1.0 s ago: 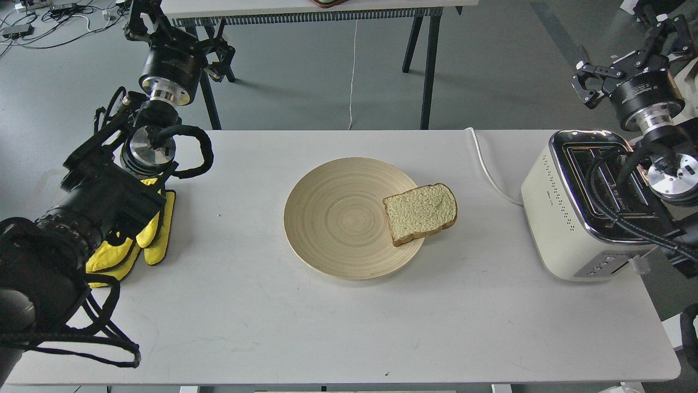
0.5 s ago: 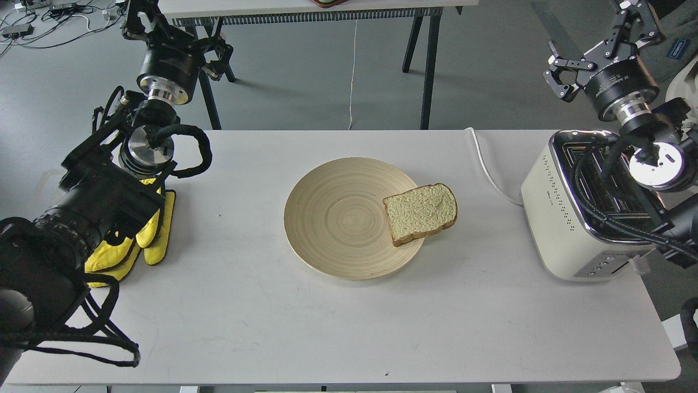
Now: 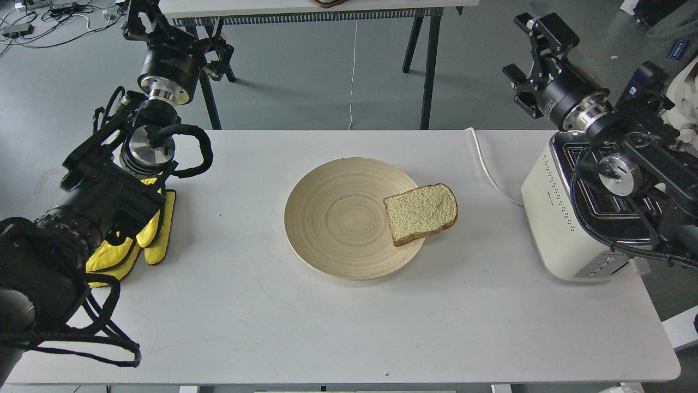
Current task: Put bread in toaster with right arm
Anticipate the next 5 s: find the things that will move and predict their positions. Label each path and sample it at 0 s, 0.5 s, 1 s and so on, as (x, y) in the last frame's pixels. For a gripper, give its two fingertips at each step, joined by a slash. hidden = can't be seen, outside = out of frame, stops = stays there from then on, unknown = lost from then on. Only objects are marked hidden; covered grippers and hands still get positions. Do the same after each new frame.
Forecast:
slice of bread: (421, 213) (421, 213) (421, 213) (420, 213) (434, 183) (537, 103) (637, 132) (630, 158) (615, 165) (603, 173) (600, 174)
robot's right gripper: (511, 31)/(503, 75) (441, 151)/(466, 168) (437, 190)/(459, 203) (440, 203)/(444, 206) (447, 172)/(449, 173) (574, 80)/(577, 81) (660, 113)/(664, 113) (647, 139)/(651, 139) (626, 144)/(638, 144) (602, 131)/(647, 133) outside

